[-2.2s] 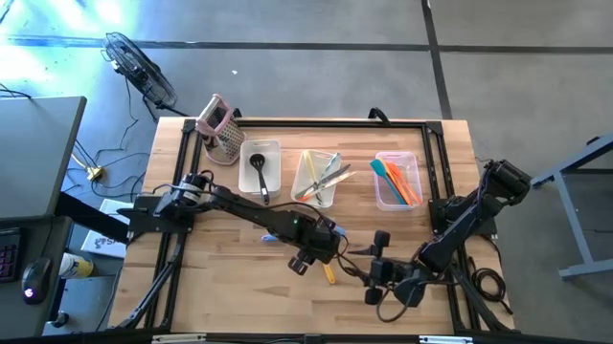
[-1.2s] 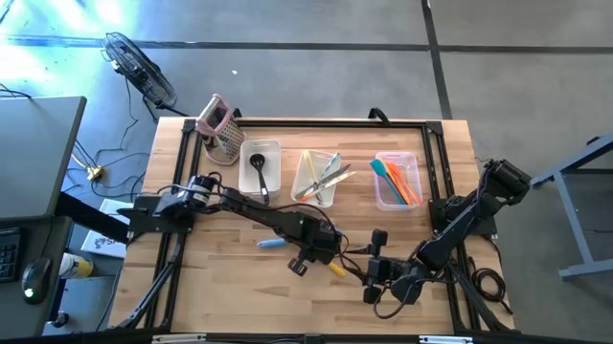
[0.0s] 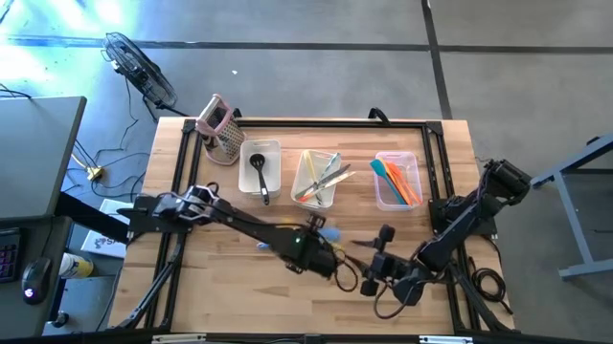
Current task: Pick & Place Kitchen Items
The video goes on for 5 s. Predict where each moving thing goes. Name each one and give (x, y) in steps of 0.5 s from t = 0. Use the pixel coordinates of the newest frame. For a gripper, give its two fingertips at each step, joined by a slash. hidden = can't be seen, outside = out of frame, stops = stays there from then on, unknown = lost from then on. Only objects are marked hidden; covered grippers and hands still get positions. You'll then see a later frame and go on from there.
yellow spatula: (316, 238) (309, 227) (316, 233) (317, 235) (318, 236) (318, 236) (316, 239) (315, 244) (361, 243) (377, 210) (385, 194)
robot's right gripper: (346, 257)/(350, 244) (350, 253)/(355, 240) (343, 252)/(348, 240) (345, 259)/(349, 246) (337, 252)/(341, 239) (337, 252)/(340, 241) (337, 250)/(337, 248) (337, 252)/(337, 250) (349, 242)/(349, 240) (383, 213)/(384, 211) (404, 201)/(405, 200)

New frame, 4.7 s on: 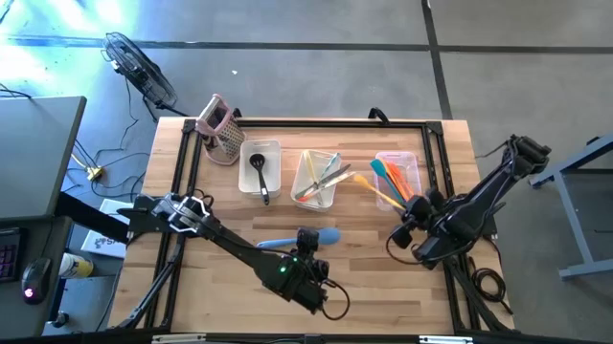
yellow spatula: (379, 193) (388, 195) (397, 197) (406, 200) (398, 195) (397, 191) (397, 192) stops
robot's left gripper: (318, 237)/(316, 246) (317, 236)/(315, 246) (316, 232)/(314, 243) (314, 233)/(313, 244) (314, 234)/(312, 245) (314, 235)/(312, 246) (314, 235)/(312, 246) (314, 235)/(312, 245) (314, 235)/(312, 245) (309, 233)/(307, 243) (302, 249)/(298, 260)
robot's right gripper: (393, 206)/(394, 204) (408, 198)/(410, 197) (414, 199)/(416, 197) (418, 205)/(419, 204) (410, 202)/(411, 201) (406, 195)/(408, 194) (406, 200)/(410, 196) (394, 204)/(402, 195) (386, 204)/(394, 194) (360, 230)/(361, 217) (350, 256)/(348, 242)

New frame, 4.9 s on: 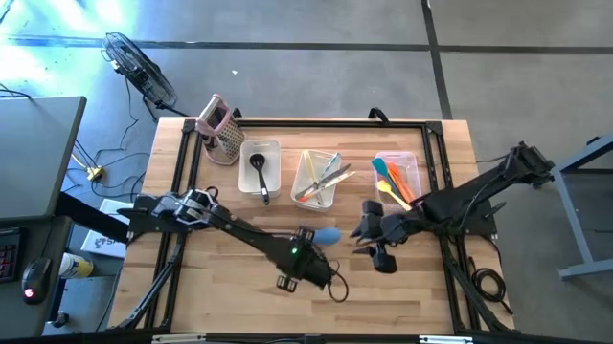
blue serving spoon: (300, 240) (300, 247) (301, 250) (302, 253) (302, 253) (302, 253) (302, 253) (301, 252) (295, 247) (279, 231) (264, 201)
robot's left gripper: (302, 250)/(299, 261) (303, 230)/(301, 241) (300, 233)/(299, 243) (304, 238)/(303, 249) (305, 246)/(304, 257) (308, 246)/(308, 257) (304, 246)/(304, 257) (299, 245)/(299, 248) (295, 248)/(295, 250) (296, 233)/(296, 235) (298, 193)/(299, 194)
robot's right gripper: (353, 251)/(351, 237) (350, 275)/(346, 260) (351, 276)/(346, 261) (351, 276)/(346, 261) (351, 276)/(346, 261) (351, 276)/(346, 261) (351, 276)/(346, 261) (350, 275)/(346, 260) (350, 275)/(346, 260) (350, 275)/(345, 260) (355, 281)/(350, 266)

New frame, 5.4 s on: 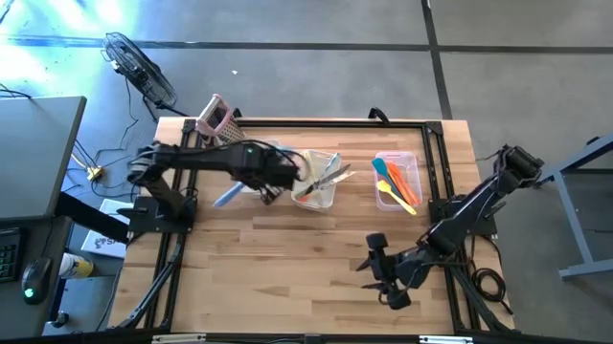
robot's left gripper: (261, 172)/(262, 173) (247, 177)/(248, 178) (254, 175)/(255, 176) (250, 170)/(252, 173) (248, 166)/(256, 175) (264, 163)/(272, 173) (240, 193)/(242, 199) (237, 217)/(237, 217) (246, 238)/(246, 238) (242, 246)/(242, 246) (241, 249)/(241, 249)
robot's right gripper: (361, 287)/(357, 272) (353, 274)/(350, 259) (351, 273)/(349, 258) (352, 272)/(350, 257) (353, 270)/(351, 256) (353, 269)/(350, 256) (371, 252)/(371, 251) (381, 248)/(381, 247) (379, 237)/(378, 236) (374, 230)/(374, 230) (375, 230)/(375, 230)

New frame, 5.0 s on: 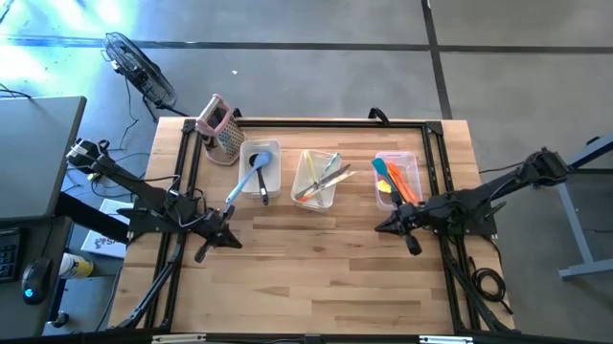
robot's left gripper: (241, 249)/(241, 249) (242, 248)/(242, 248) (241, 248)/(241, 248) (232, 252)/(232, 252) (230, 236)/(230, 236) (235, 227)/(235, 227) (239, 218)/(239, 218) (239, 220)/(239, 220) (238, 219)/(238, 219) (242, 202)/(242, 202) (242, 198)/(242, 198)
robot's right gripper: (375, 230)/(375, 230) (379, 222)/(379, 222) stops

